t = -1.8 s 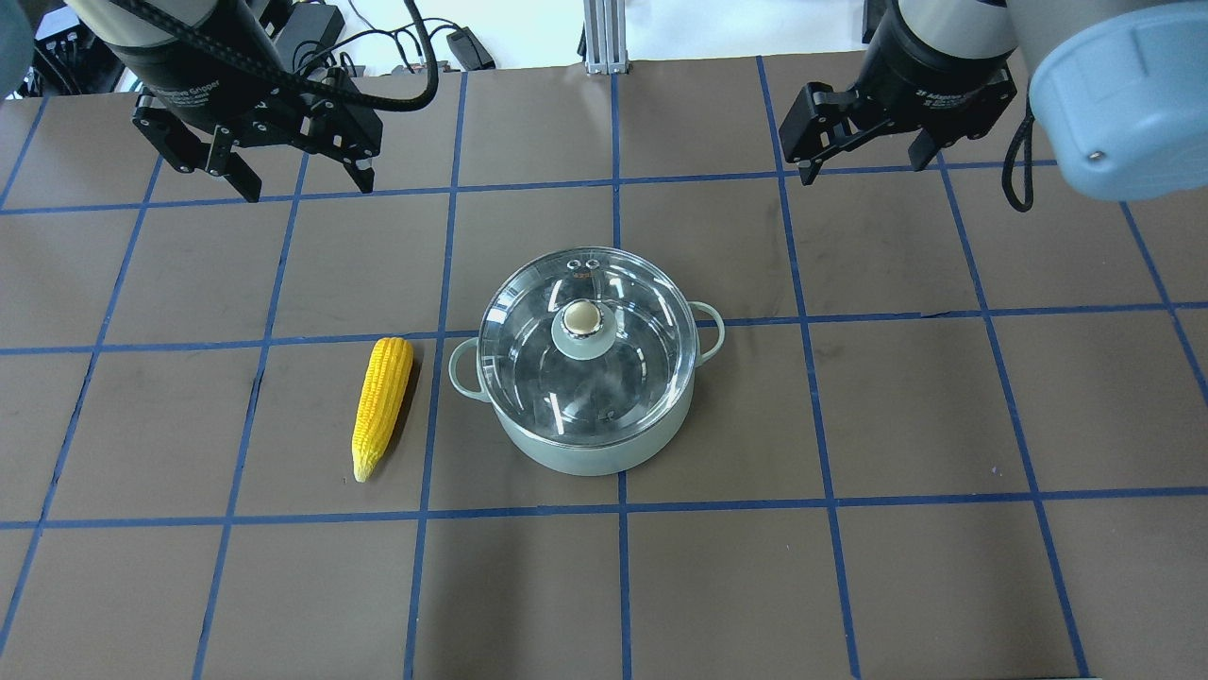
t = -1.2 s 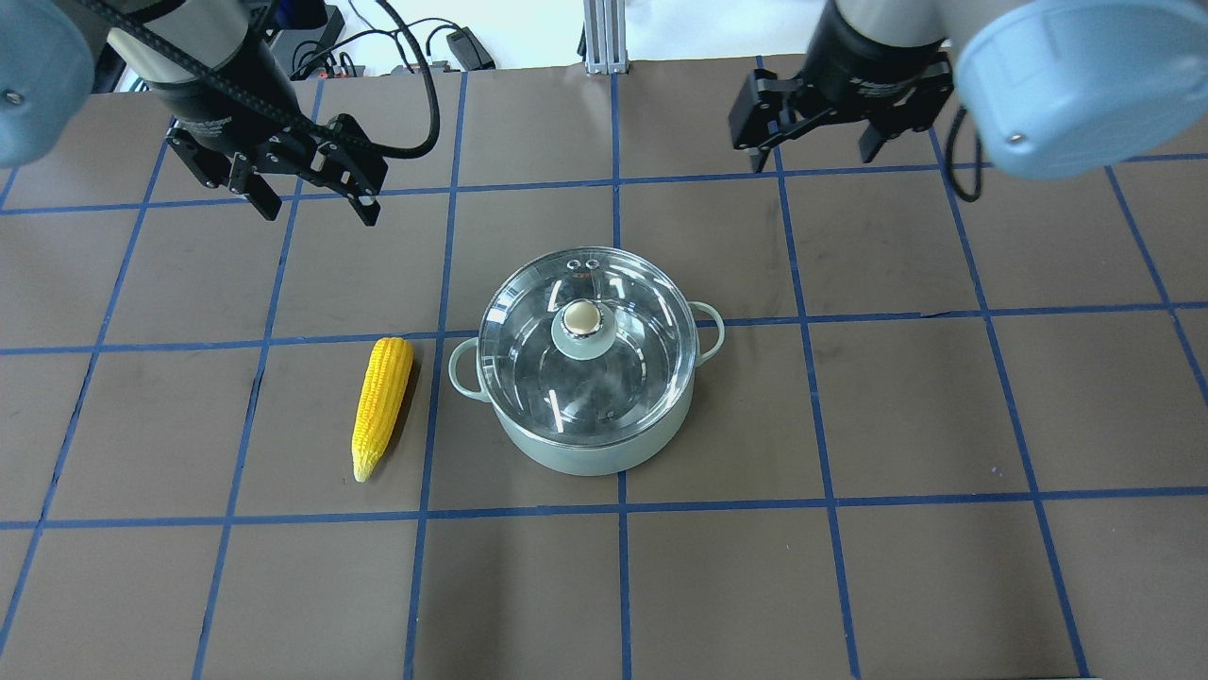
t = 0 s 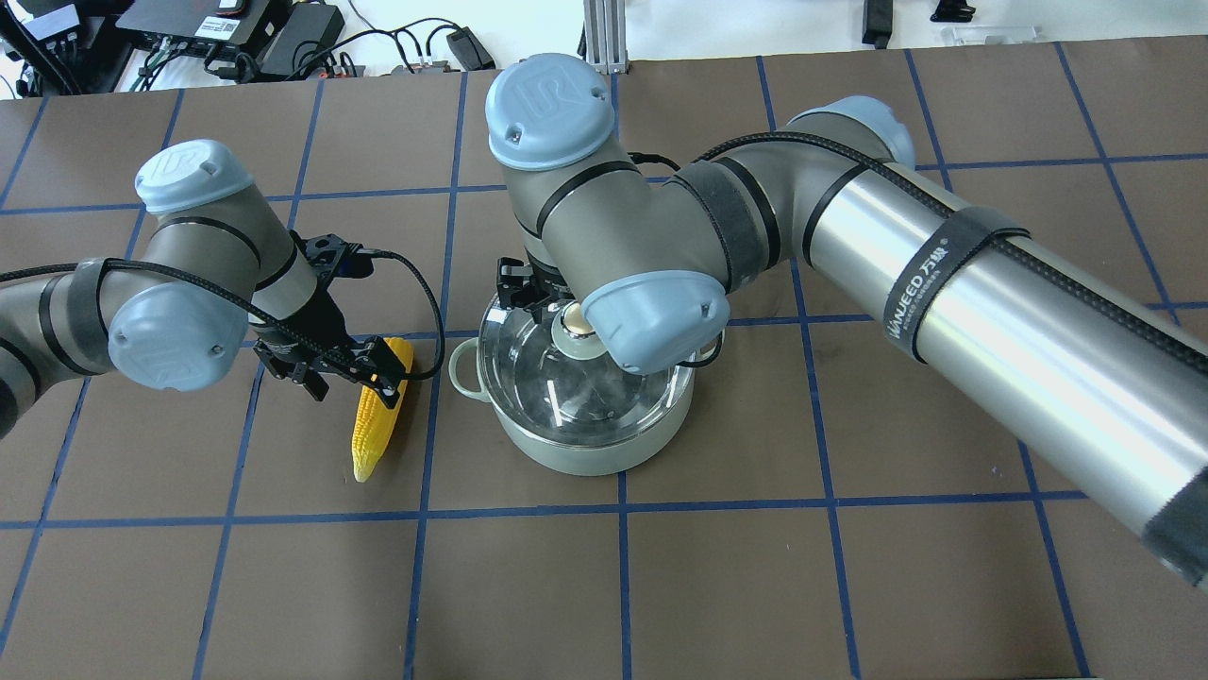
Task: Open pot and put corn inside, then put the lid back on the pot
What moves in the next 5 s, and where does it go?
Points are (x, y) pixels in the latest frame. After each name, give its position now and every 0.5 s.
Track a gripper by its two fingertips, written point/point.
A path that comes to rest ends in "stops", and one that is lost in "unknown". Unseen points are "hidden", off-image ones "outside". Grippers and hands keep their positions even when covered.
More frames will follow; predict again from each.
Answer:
yellow corn cob: (381, 406) (381, 406) (381, 406) (383, 406) (368, 391) (348, 333) (378, 287) (492, 312) (552, 336) (564, 346) (568, 352)
glass pot lid: (587, 344) (584, 340) (588, 319) (710, 252) (905, 212) (988, 207) stops
robot's left gripper: (325, 393)/(391, 399) (340, 391)/(400, 400) (349, 400)/(405, 409) (362, 404)/(403, 410) (363, 401)/(392, 405) (316, 342)/(342, 342) (362, 288)/(391, 281) (485, 319)/(515, 316) (536, 330)/(564, 329) (559, 350)/(584, 350) (547, 348)/(598, 347)
robot's right gripper: (540, 315)/(618, 315) (555, 322)/(599, 322) (552, 299)/(595, 298) (660, 221)/(706, 217) (889, 180)/(934, 170) (966, 179)/(1010, 168) stops

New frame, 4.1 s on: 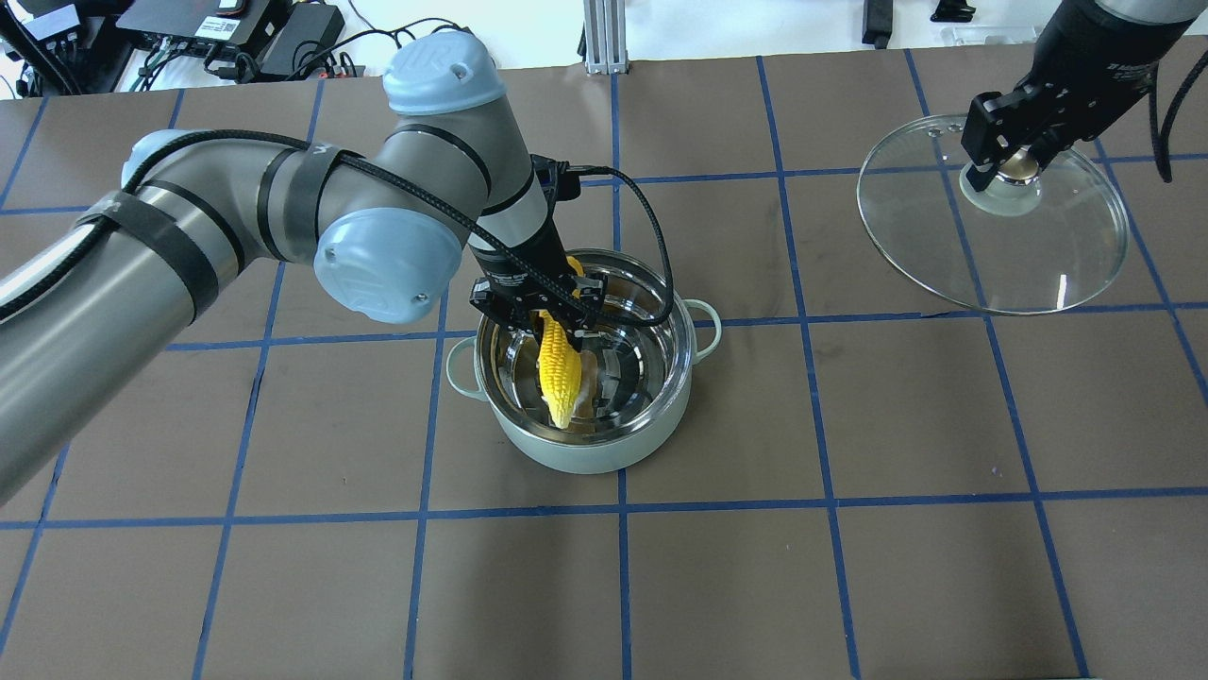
glass pot lid: (993, 213) (991, 213) (989, 212) (961, 212) (875, 219) (707, 263) (601, 304) (576, 325) (578, 334) stops
robot's left gripper: (543, 337)/(570, 337) (561, 352)/(587, 351) (534, 343)/(597, 343) (475, 293)/(552, 298) (366, 199)/(454, 208) (233, 117)/(342, 137) (198, 99)/(315, 121) (195, 108)/(312, 129) (172, 128)/(286, 142) (167, 135)/(280, 148) (220, 145)/(324, 150)
robot's right gripper: (963, 185)/(1007, 175) (962, 185)/(1007, 175) (962, 185)/(1007, 175) (947, 182)/(993, 174) (822, 191)/(870, 186) (643, 234)/(691, 234) (564, 284)/(610, 286) (545, 296)/(589, 300) (549, 309)/(592, 313) stops

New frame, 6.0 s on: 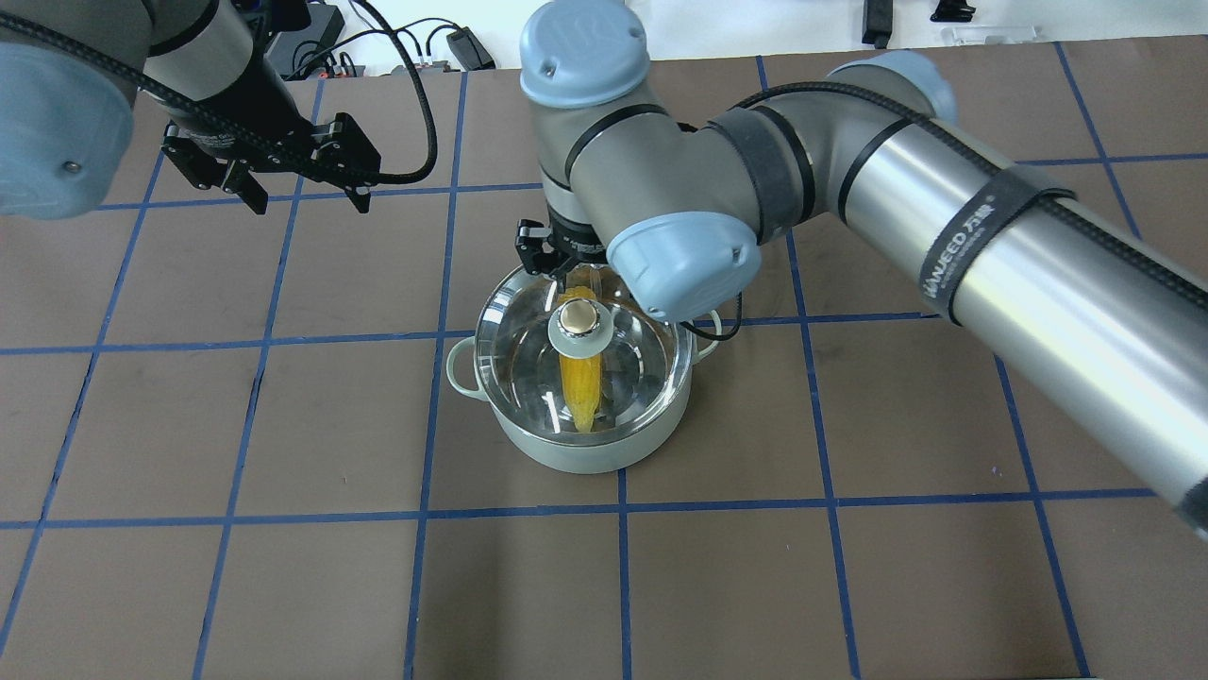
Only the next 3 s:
robot's left gripper: (264, 199)/(359, 197) (278, 229)/(371, 217) (273, 227)/(367, 210) (258, 216)/(355, 199) (252, 226)/(352, 208) stops
robot's right gripper: (561, 288)/(622, 293) (688, 226)/(764, 225) (771, 211)/(866, 199) (804, 199)/(905, 191) stops

